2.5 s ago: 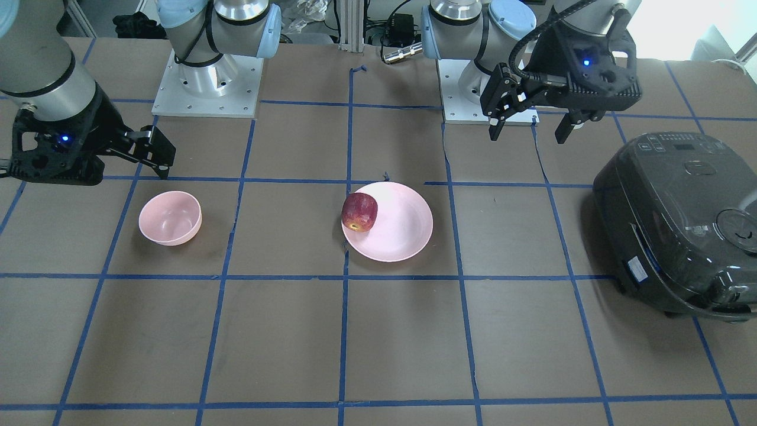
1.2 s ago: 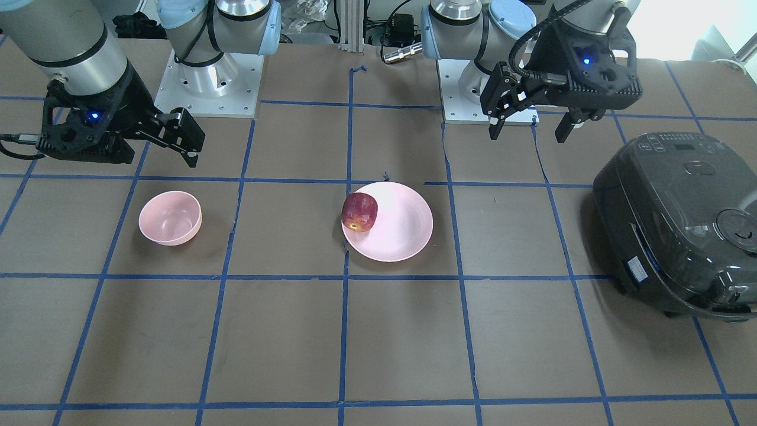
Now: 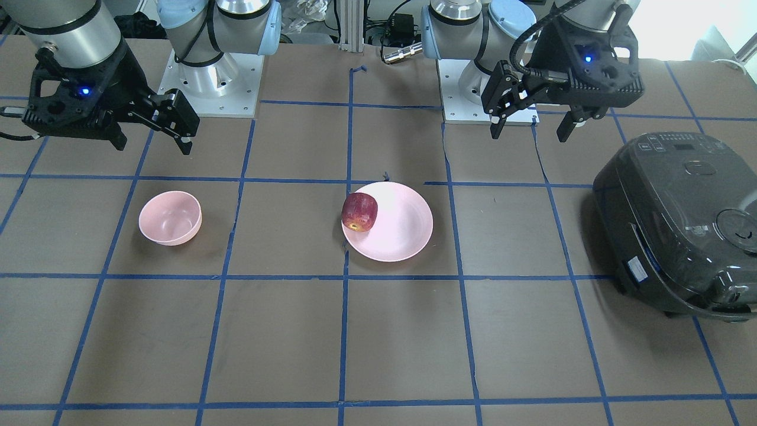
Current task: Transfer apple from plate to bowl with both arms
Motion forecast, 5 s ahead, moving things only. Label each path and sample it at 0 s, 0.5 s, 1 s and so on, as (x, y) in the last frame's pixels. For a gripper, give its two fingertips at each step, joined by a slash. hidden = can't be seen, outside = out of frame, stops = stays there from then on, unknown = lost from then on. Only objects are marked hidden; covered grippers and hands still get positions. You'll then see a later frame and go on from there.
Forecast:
red apple: (360, 212) (360, 212) (360, 212) (360, 212) (360, 212) (360, 212) (360, 212) (360, 215) (366, 219) (374, 224) (381, 229)
small pink bowl: (170, 218) (170, 218) (170, 218) (170, 218) (170, 218) (170, 218) (170, 218) (172, 219) (184, 221) (204, 225) (225, 228)
pink plate: (387, 221) (387, 221) (387, 221) (387, 221) (387, 221) (387, 221) (387, 221) (386, 227) (388, 234) (393, 243) (398, 250)
robot's left gripper: (558, 137)/(497, 135) (559, 137)/(498, 136) (548, 147)/(489, 147) (469, 188)/(416, 188) (400, 196)/(354, 199) (385, 207)/(343, 209) (378, 219)/(338, 217) (373, 225)/(339, 222) (385, 233)/(350, 230) (397, 234)/(360, 232) (397, 235)/(360, 232)
robot's right gripper: (187, 151)/(127, 146) (186, 150)/(126, 146) (185, 150)/(125, 146) (161, 161)/(103, 154) (125, 179)/(79, 168) (154, 205)/(114, 195) (169, 216)/(130, 209) (172, 217)/(143, 212) (154, 220)/(151, 219) (158, 230)/(156, 229) (207, 229)/(205, 229)

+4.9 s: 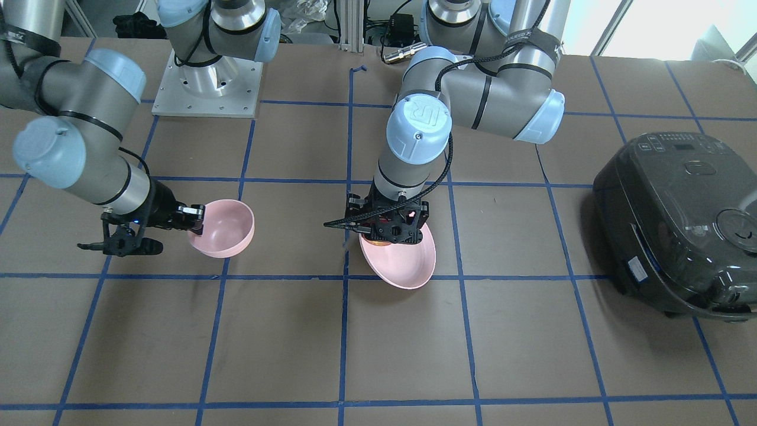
red apple: (381, 228) (382, 231) (381, 234) (357, 225) (334, 216) (310, 207) (298, 213) (298, 216) stops
small pink bowl: (221, 228) (256, 223) (289, 218) (292, 219) (295, 221) stops
robot's left gripper: (397, 235)/(360, 232) (410, 243)/(373, 237) (403, 242)/(365, 236) (397, 241)/(358, 239) (363, 226)/(325, 230) (327, 211)/(290, 217) (312, 214)/(277, 220) (312, 219)/(278, 225) (313, 219)/(275, 225) (323, 219)/(277, 222) (352, 174)/(301, 170)
robot's right gripper: (200, 229)/(198, 230) (256, 222)/(254, 222) (269, 219)/(267, 219) (277, 220)/(275, 220) (280, 228)/(248, 228) (221, 240)/(178, 235) (179, 224)/(133, 215) (172, 216)/(124, 207) (158, 209)/(105, 198) (157, 207)/(104, 197) (166, 186)/(108, 177)

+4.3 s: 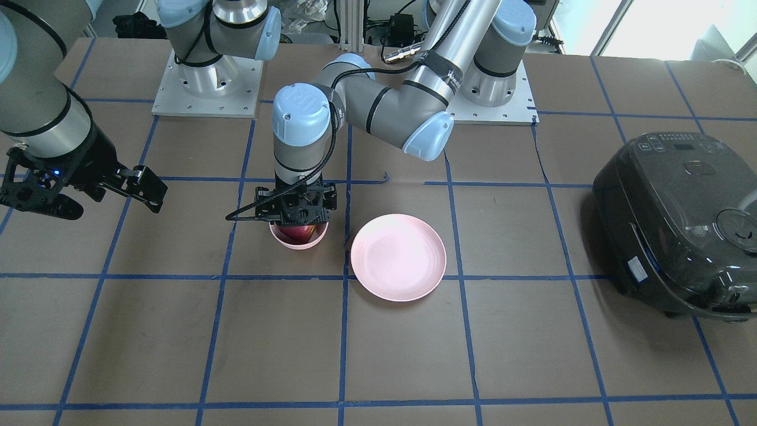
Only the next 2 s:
robot's left gripper: (316, 220)/(273, 225) (333, 201)/(285, 200) (385, 143)/(330, 138) (478, 137)/(419, 134) (529, 143)/(469, 142)
robot's right gripper: (157, 207)/(105, 197) (154, 199)/(100, 188) (191, 174)/(131, 169) (201, 167)/(140, 163) (202, 167)/(141, 163)

